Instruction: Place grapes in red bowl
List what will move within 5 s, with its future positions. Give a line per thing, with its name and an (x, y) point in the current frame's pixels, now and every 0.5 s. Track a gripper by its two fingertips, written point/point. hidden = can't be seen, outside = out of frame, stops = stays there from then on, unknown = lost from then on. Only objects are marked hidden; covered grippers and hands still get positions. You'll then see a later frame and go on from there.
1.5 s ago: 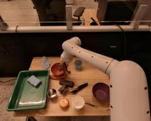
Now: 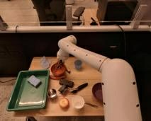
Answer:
robot's right gripper: (60, 62)/(58, 62) (59, 62)/(57, 61) (60, 62)/(55, 60) (60, 61)/(55, 60) (60, 62)/(54, 59) (61, 62)/(54, 59) (60, 62)/(55, 60) (61, 62)/(54, 60) (60, 62)/(56, 60) (59, 61)/(57, 61) (59, 61)/(57, 60)

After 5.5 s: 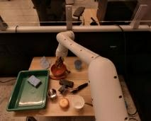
bunch of dark grapes: (59, 62) (59, 63) (58, 67) stops
robot's right gripper: (61, 61)/(56, 60) (64, 63)/(51, 60) stops

